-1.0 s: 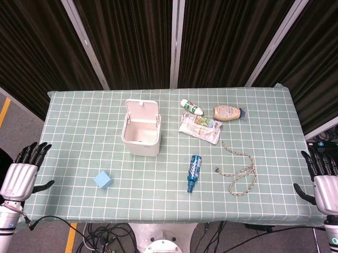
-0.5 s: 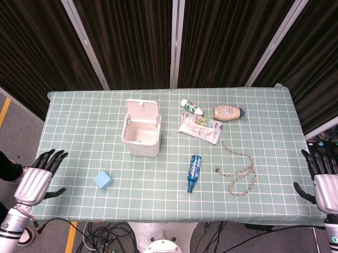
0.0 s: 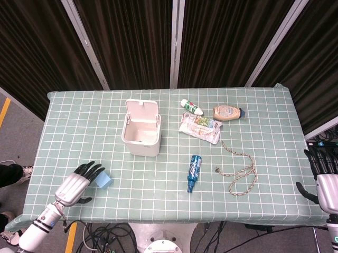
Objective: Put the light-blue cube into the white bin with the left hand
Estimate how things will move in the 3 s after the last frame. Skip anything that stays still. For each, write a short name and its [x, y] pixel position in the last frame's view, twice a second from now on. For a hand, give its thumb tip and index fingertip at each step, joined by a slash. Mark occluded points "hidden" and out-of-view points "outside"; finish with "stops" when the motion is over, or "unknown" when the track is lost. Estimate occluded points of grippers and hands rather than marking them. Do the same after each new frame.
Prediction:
light-blue cube: [103, 180] [103, 181] [98, 176] [89, 161] [116, 136] [140, 132] [143, 138]
left robot hand: [91, 199]/[104, 169] [96, 192]/[107, 170] [94, 184]/[102, 168] [84, 171]/[90, 152] [111, 146]/[117, 126] [133, 139]/[140, 108] [92, 151]/[91, 118]

